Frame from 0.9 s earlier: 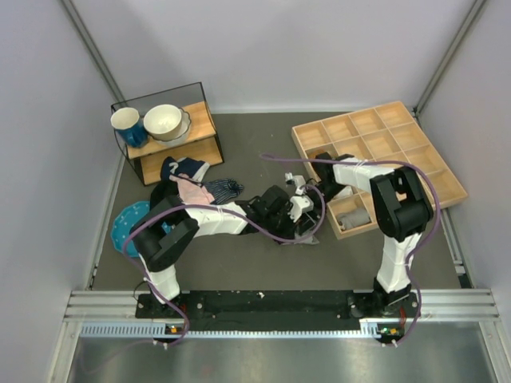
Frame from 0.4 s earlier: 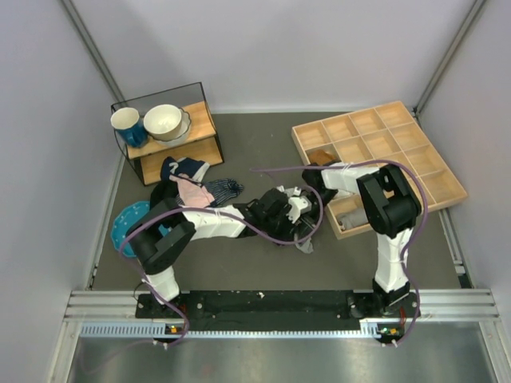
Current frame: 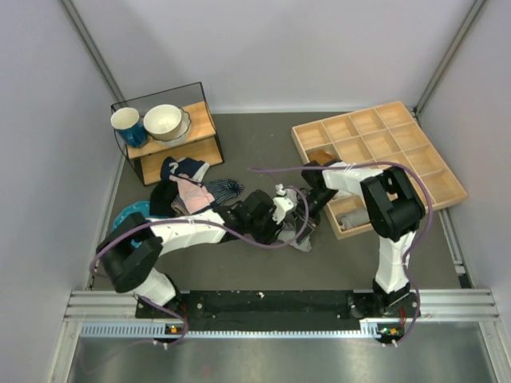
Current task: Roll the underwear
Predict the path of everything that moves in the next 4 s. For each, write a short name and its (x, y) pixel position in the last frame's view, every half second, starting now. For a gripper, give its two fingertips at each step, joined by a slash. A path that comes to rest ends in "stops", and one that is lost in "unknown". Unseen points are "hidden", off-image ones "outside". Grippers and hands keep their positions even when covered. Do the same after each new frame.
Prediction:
gray underwear: (296, 237) (321, 199) (352, 182) (379, 197) (383, 208) stops
robot's left gripper: (270, 232)/(276, 240) (251, 209)/(260, 219) (233, 214)/(242, 226) (232, 215)/(240, 227) (232, 217)/(240, 229) (232, 218)/(240, 230) (231, 218)/(240, 230) (203, 192)/(226, 205) (196, 191)/(222, 204)
robot's right gripper: (298, 242)/(298, 241) (305, 219)/(305, 218) (363, 182)/(364, 181) (390, 203)/(390, 202) (390, 217)/(390, 215) (391, 218)/(388, 208) (396, 191)/(395, 174) (373, 151)/(403, 140) (377, 155)/(407, 157)

